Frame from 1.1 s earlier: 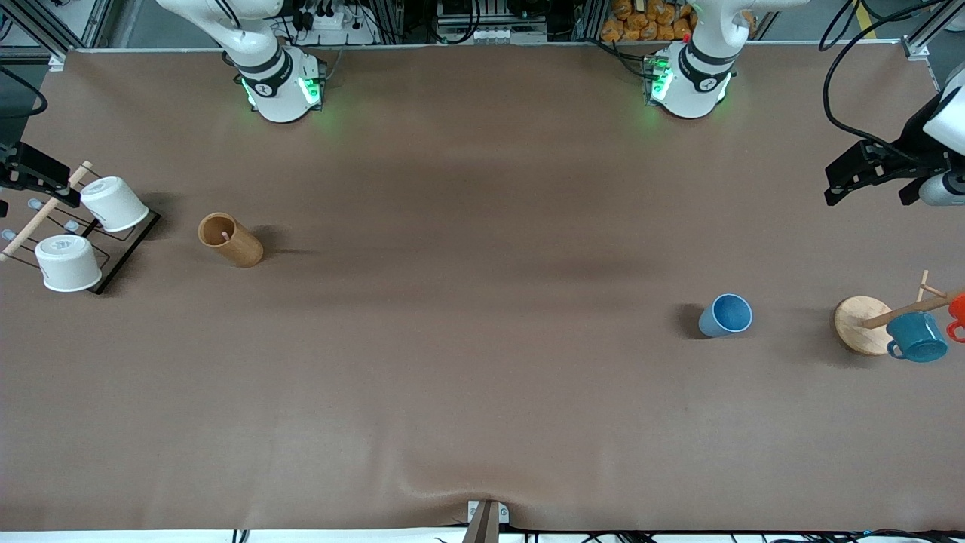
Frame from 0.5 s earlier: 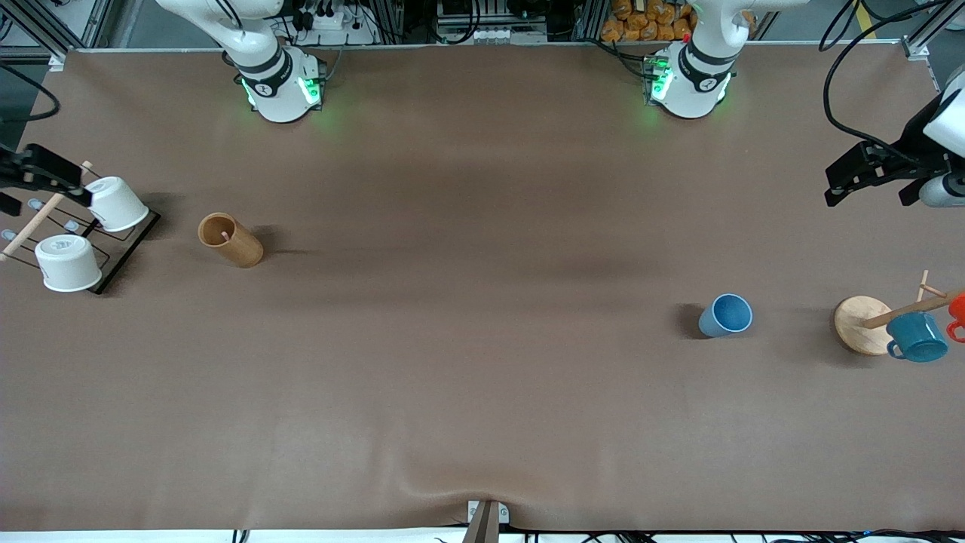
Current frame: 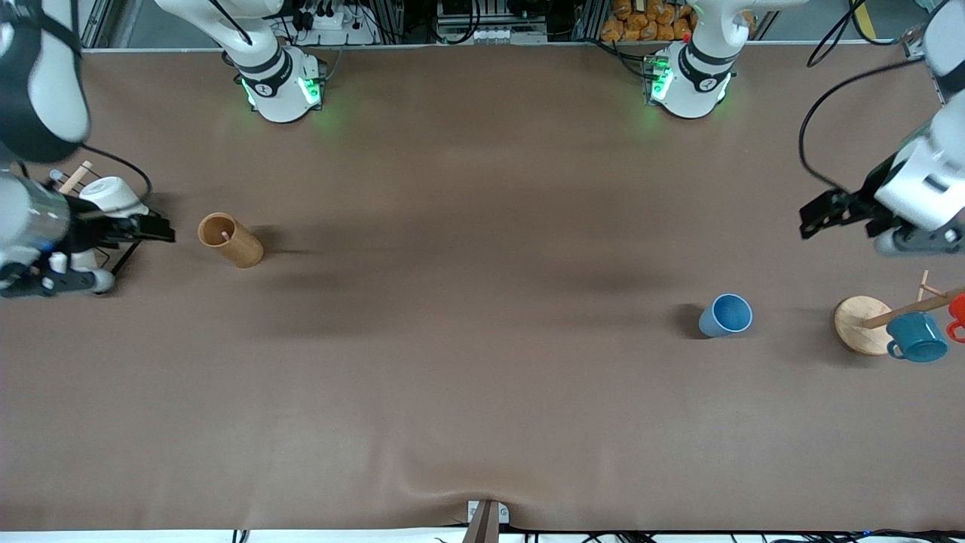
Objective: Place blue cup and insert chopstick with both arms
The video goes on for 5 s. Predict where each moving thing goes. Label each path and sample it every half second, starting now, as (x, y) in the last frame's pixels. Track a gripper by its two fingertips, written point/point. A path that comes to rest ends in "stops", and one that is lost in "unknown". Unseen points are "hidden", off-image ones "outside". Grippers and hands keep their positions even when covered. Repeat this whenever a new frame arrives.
blue cup: (725, 315) (725, 315) (725, 315) (725, 315) (725, 315) (704, 309) (625, 285) (535, 252) (494, 235) (472, 225) (475, 226)
pink chopstick: (234, 243) (234, 243) (234, 243) hidden hidden hidden hidden hidden hidden hidden (217, 229)
robot's left gripper: (804, 236)/(864, 234) (755, 287)/(805, 286) (731, 305)/(777, 304) (735, 313)/(772, 313) (741, 314)/(753, 314) (735, 318)/(737, 318) (646, 288)/(648, 288) (544, 247)/(546, 247) (500, 221)/(502, 220) (486, 217)/(488, 216) (482, 224)/(499, 221)
robot's right gripper: (119, 242)/(171, 236) (174, 247)/(224, 240) (197, 255)/(242, 245) (209, 241)/(241, 233) (220, 233)/(241, 228) (216, 233)/(233, 229) (217, 234)/(228, 231) (219, 234)/(227, 232) (217, 231)/(223, 230) (213, 228)/(218, 226) (185, 214)/(190, 213)

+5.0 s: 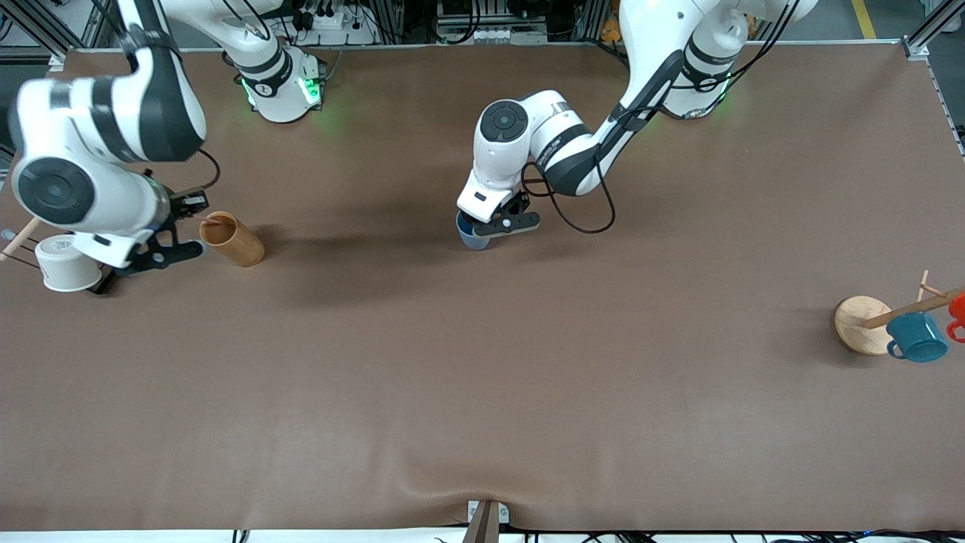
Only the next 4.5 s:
pink chopstick: (217, 229) (209, 220) (285, 217) (388, 206) (454, 202) (464, 216) (460, 229) stops
robot's left gripper: (481, 225)/(500, 221) (488, 230)/(532, 219) (547, 249)/(594, 229) (626, 262)/(676, 238) (706, 255)/(760, 235) (833, 207)/(900, 200) (841, 201)/(908, 196) stops
robot's right gripper: (182, 213)/(188, 212) (152, 204)/(158, 203) (252, 200)/(257, 200) (370, 184)/(376, 185) (436, 179)/(441, 181) (450, 191)/(457, 194) (413, 191)/(450, 211) (290, 218)/(339, 235) (170, 255)/(224, 260) (71, 254)/(129, 251)

